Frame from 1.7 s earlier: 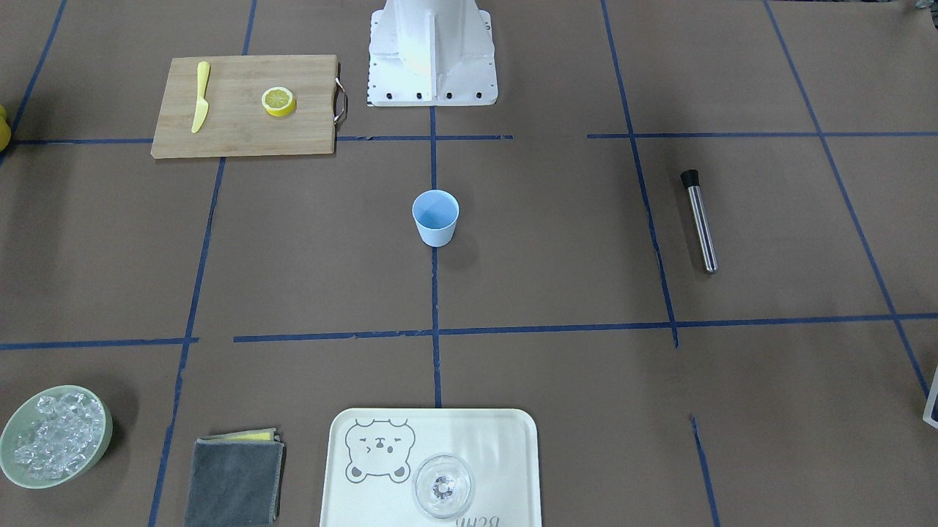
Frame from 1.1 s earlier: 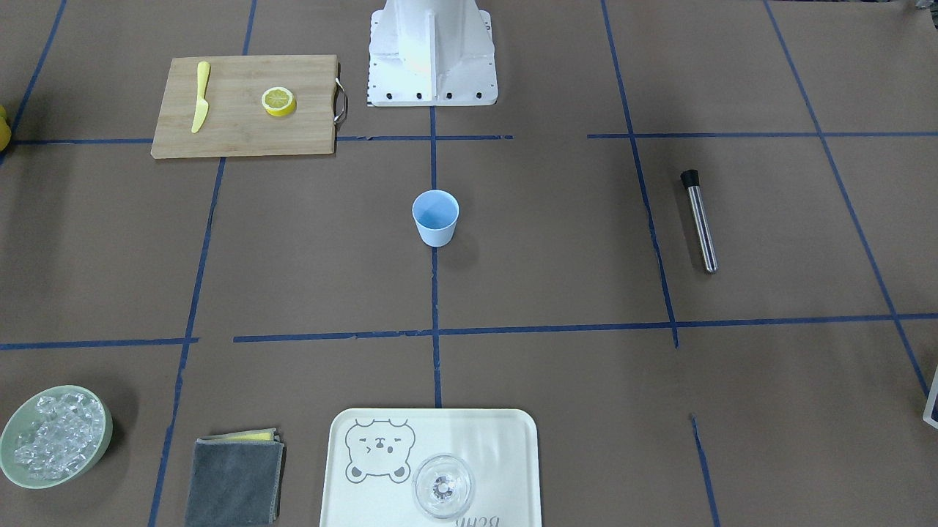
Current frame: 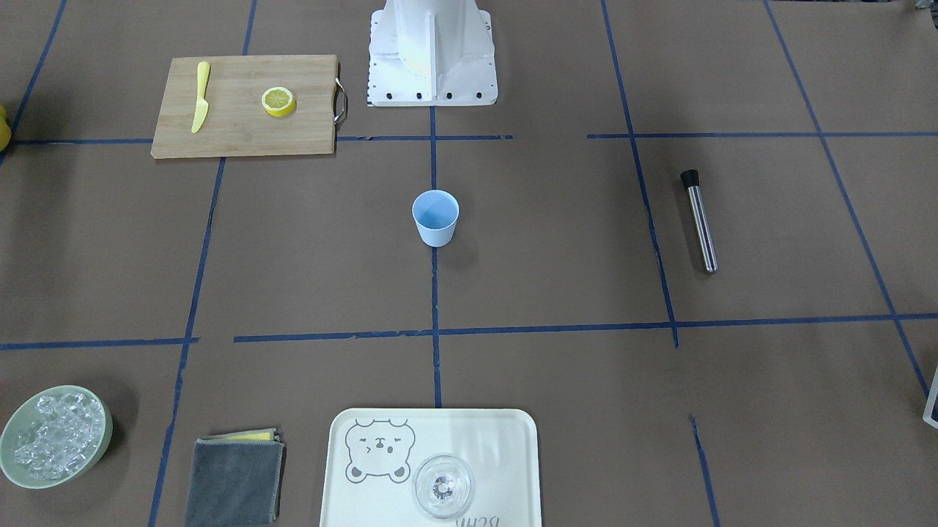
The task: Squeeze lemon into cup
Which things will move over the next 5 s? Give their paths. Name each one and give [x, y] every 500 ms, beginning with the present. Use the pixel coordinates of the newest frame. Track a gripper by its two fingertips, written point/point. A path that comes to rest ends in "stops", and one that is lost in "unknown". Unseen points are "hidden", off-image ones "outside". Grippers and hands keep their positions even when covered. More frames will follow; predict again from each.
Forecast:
robot's right gripper: outside [66, 176]/[9, 186] [212, 135]/[161, 143] [280, 104]/[233, 109] [301, 88]/[257, 92] [299, 92]/[255, 94] [297, 98]/[255, 99] [294, 102]/[257, 103] [291, 104]/[260, 105] [288, 106]/[260, 107] [283, 108]/[259, 108]

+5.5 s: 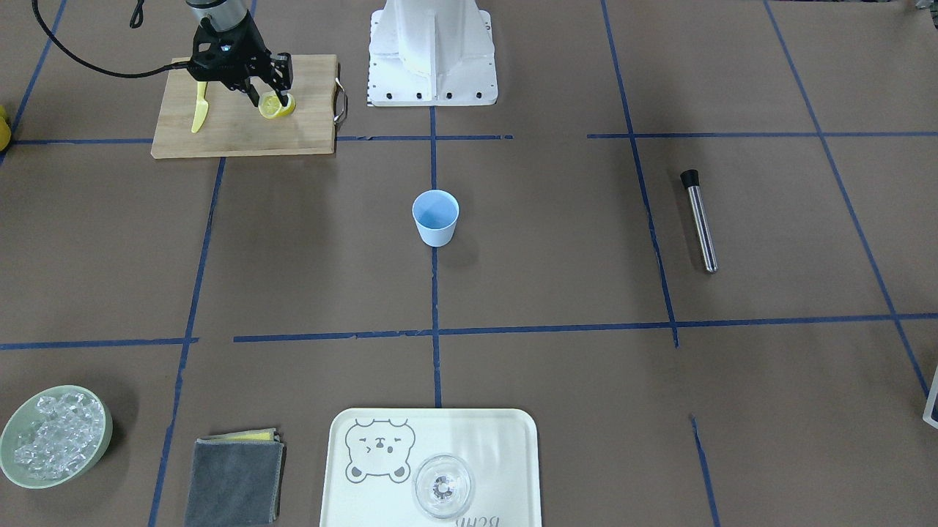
lemon slice: [270, 105] [307, 122] [344, 139] [380, 161] [415, 186] [434, 200] [434, 201] [434, 209] [435, 217] stops
robot's left gripper: outside outside/[937, 155] outside/[935, 150] outside/[935, 149] outside/[935, 147] outside/[935, 146] outside/[935, 145] outside/[935, 147] [937, 193]/[885, 180] [833, 228]/[783, 220] [743, 241]/[698, 238]
robot's right gripper: [284, 105]/[259, 106] [297, 111]/[272, 111] [353, 134]/[326, 134] [411, 169]/[382, 168] [450, 195]/[418, 193] [451, 202]/[419, 199] [451, 203]/[418, 200] [454, 204]/[413, 200] [405, 184]/[353, 181] [295, 173]/[241, 174] [232, 178]/[175, 182]

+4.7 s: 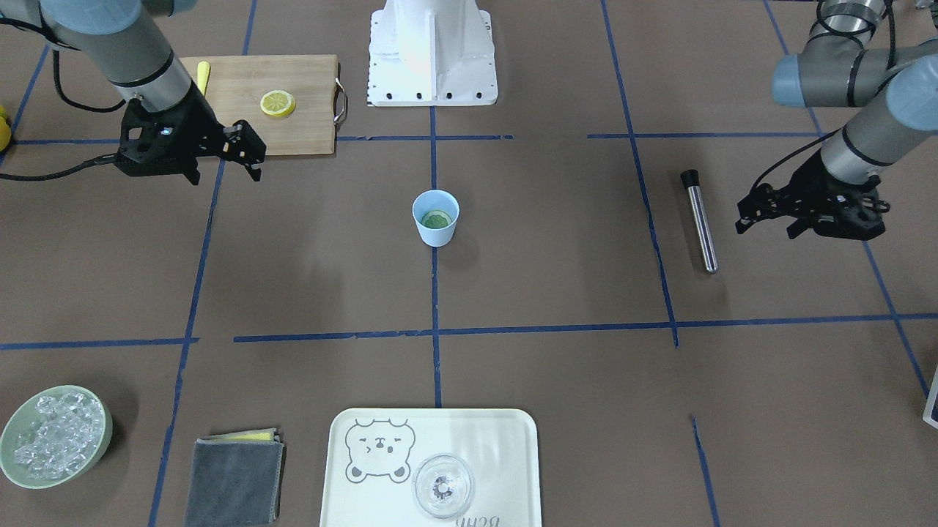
steel muddler with black tip: [699, 221] [699, 221] [699, 221] [690, 217] [669, 207] [648, 197] [609, 188] [533, 180] [457, 172] [435, 181] [432, 196]
robot's left gripper: [789, 235]/[741, 230] [736, 243]/[691, 241] [726, 243]/[690, 241] [718, 242]/[687, 240] [706, 242]/[691, 241] [684, 228]/[669, 225] [606, 209]/[589, 202] [505, 182]/[487, 172] [448, 179]/[431, 167] [436, 195]/[419, 185] [434, 205]/[417, 196]
robot's right gripper: [260, 177]/[205, 180] [228, 177]/[171, 182] [228, 176]/[171, 181] [229, 174]/[173, 179] [230, 172]/[174, 177] [231, 166]/[175, 173] [229, 162]/[172, 168] [217, 164]/[160, 169] [178, 172]/[119, 173] [138, 170]/[79, 171] [136, 170]/[77, 171]

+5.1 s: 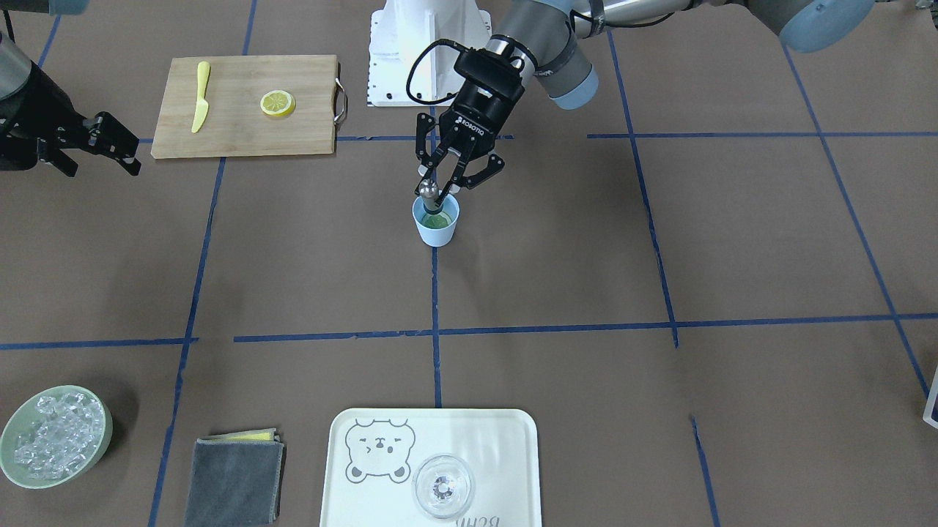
steel muddler with black tip: [431, 199] [433, 205] [432, 204] [426, 187] [421, 170] [455, 174] [539, 202] [638, 202] [712, 200] [711, 208] [702, 213]
robot's left gripper: [432, 206]/[416, 197] [435, 216]/[419, 207] [436, 218]/[421, 209] [427, 208]/[412, 200] [410, 173]/[394, 162] [435, 183]/[420, 172] [526, 215]/[512, 205] [655, 224]/[639, 219] [724, 221]/[708, 219] [720, 234]/[706, 235] [711, 238]/[697, 238]
robot's right gripper: [136, 170]/[77, 171] [136, 170]/[77, 171] [136, 168]/[77, 169] [137, 168]/[78, 169] [137, 168]/[78, 169] [136, 169]/[77, 170] [134, 170]/[75, 170] [130, 170]/[71, 170] [117, 170]/[58, 170] stops

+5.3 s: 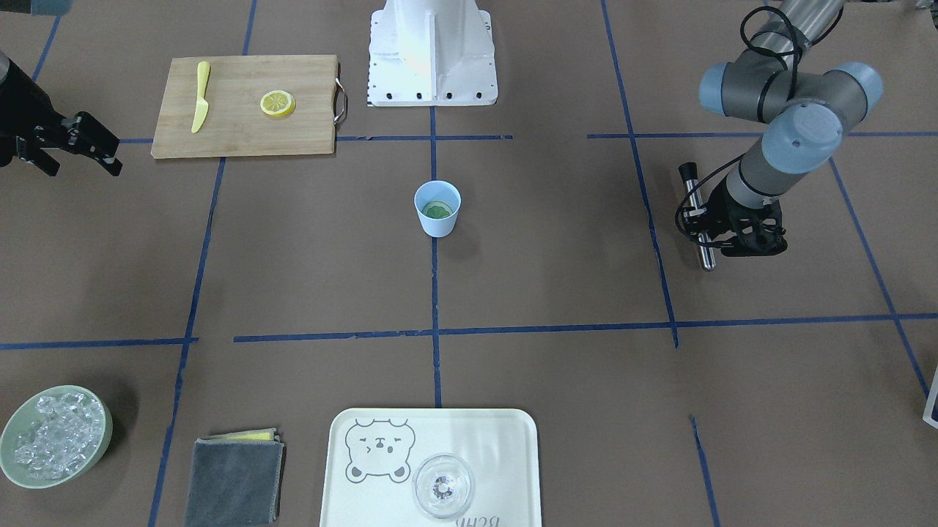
robot's left gripper: [705, 237]/[690, 237] [703, 237]/[689, 237] [710, 236]/[683, 237] [723, 229]/[694, 227] [904, 222]/[858, 213] outside outside outside outside outside outside
robot's right gripper: [117, 171]/[58, 171] [117, 171]/[59, 172] [118, 171]/[59, 172] [102, 172]/[43, 173] outside outside outside stops

